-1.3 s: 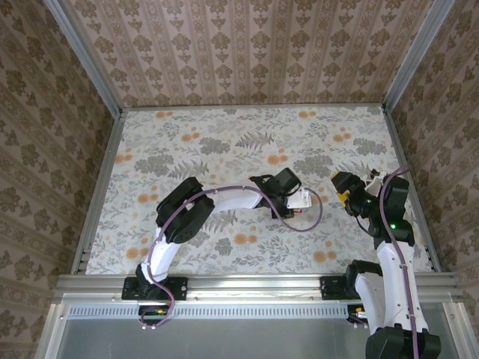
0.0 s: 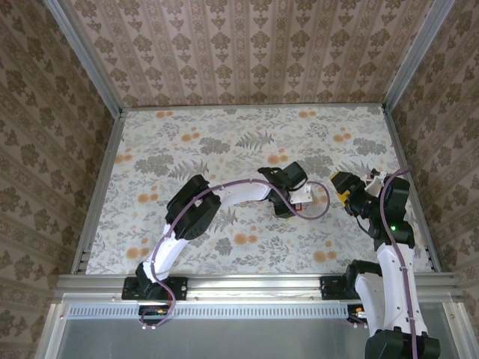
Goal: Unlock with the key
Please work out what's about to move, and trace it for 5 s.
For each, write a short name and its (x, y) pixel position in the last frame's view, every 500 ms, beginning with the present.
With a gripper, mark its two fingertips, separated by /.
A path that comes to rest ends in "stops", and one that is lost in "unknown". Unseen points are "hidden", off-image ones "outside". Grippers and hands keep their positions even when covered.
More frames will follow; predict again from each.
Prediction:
robot's left gripper: (287, 203)/(289, 212) (286, 202)/(289, 212) (285, 202)/(288, 212) (285, 201)/(289, 211) (285, 202)/(290, 212) (273, 192)/(284, 211) (241, 170)/(260, 194) (169, 164)/(197, 175) (140, 176)/(167, 178) (145, 174)/(172, 175) (141, 169)/(167, 167)
robot's right gripper: (331, 177)/(337, 191) (331, 177)/(337, 191) (331, 176)/(337, 189) (330, 176)/(336, 189) (330, 176)/(335, 189) (331, 170)/(337, 184) (333, 153)/(347, 168) (321, 166)/(349, 166) (320, 173)/(347, 169) (321, 173)/(347, 171) (319, 161)/(345, 160)

